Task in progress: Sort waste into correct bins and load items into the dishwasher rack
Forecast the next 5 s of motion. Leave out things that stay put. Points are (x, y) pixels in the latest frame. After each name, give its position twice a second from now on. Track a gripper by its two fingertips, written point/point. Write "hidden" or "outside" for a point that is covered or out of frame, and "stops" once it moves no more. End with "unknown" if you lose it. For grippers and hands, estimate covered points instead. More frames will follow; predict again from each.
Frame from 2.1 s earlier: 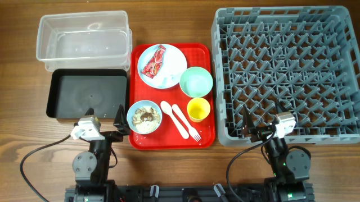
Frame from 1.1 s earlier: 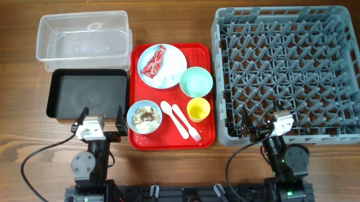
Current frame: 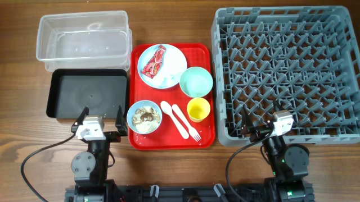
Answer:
black bin: (87, 94) (87, 94) (87, 94) (87, 94) (87, 94) (87, 94) (88, 98) (88, 103) (87, 106) stops
robot's left gripper: (87, 108)/(118, 106) (93, 106)/(123, 106) (117, 86)/(119, 85) (125, 89)/(133, 86) (133, 95)/(140, 93) (107, 95)/(107, 95) (105, 119)/(105, 119) (88, 122)/(88, 122) (71, 122)/(71, 122) (81, 122)/(81, 122) (110, 113)/(110, 113)

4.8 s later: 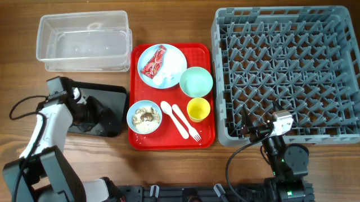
robot's left gripper: (104, 115)/(104, 115) (116, 114)/(116, 114) (123, 113)/(123, 113) (123, 98)/(123, 98) (121, 89)/(121, 89) (125, 109)/(125, 109) (126, 112)/(126, 112) (86, 52)/(86, 52) (97, 40)/(97, 40) (106, 46)/(106, 46) (105, 61)/(105, 61)

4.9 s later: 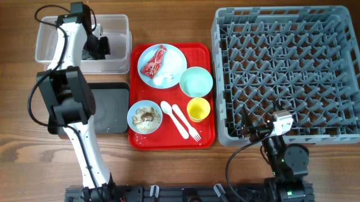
clear plastic bin: (84, 44) (83, 48) (82, 53) stops
light blue bowl: (145, 117) (145, 117) (145, 117) (145, 117) (145, 117) (145, 117) (145, 117) (145, 117) (144, 117) (140, 117) (107, 107)
rice and food scraps: (146, 119) (146, 119) (146, 119) (146, 119) (146, 119) (146, 119) (146, 119) hidden hidden (145, 122) (83, 111)
robot's left gripper: (106, 58)/(106, 58) (105, 69)/(105, 69) (105, 73)/(105, 73) (81, 34)/(89, 31) (164, 105)/(165, 105) (153, 116)/(156, 116) (158, 113)/(164, 112) (160, 117)/(164, 117) (158, 119)/(163, 119) (159, 118)/(159, 118) (102, 96)/(102, 96)

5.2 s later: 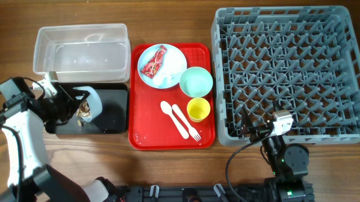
light blue bowl: (88, 104) (82, 88) (78, 85) (79, 86) (88, 87) (100, 88) hidden hidden hidden (154, 118) (154, 118)
robot's left gripper: (89, 93)/(89, 93) (76, 83)/(76, 83) (68, 81)/(68, 81) (68, 81)/(68, 81) (88, 79)/(88, 79) (90, 78)/(90, 78) (119, 81)/(119, 81) (165, 99)/(165, 99) (168, 117)/(168, 117) (149, 72)/(157, 70) (153, 76)/(160, 74)

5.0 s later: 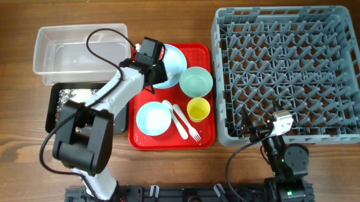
crumpled white napkin: (163, 79) hidden hidden hidden (93, 59) (93, 59) (93, 59) hidden hidden (93, 59) (93, 59)
red wrapper: (154, 62) (154, 62) (154, 62) (154, 62) (154, 62) (154, 62) (154, 62) (129, 51) (93, 39) (85, 55) (82, 62)
robot's left gripper: (153, 76)/(160, 74) (159, 77)/(159, 77) (105, 50)/(105, 50) (102, 50)/(111, 43) (149, 56)/(163, 54) (151, 65)/(164, 63) (157, 66)/(159, 65) (154, 51)/(154, 51) (100, 53)/(100, 53) (74, 46)/(99, 33) (72, 45)/(98, 31)

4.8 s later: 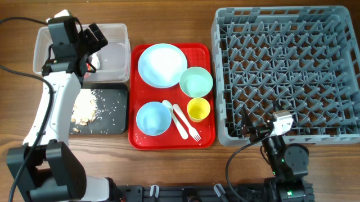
yellow cup: (198, 109) (198, 109) (198, 109) (198, 109) (198, 109) (198, 109) hidden hidden hidden hidden (209, 76)
robot's right gripper: (243, 108)/(272, 101) (243, 108)/(272, 101) (238, 108)/(261, 102) (223, 66)/(230, 65) (170, 108)/(177, 102) (177, 109)/(183, 105) (186, 114)/(192, 110) (187, 117)/(193, 113) (189, 117)/(191, 115) (190, 116)/(190, 116) (193, 87)/(193, 87)

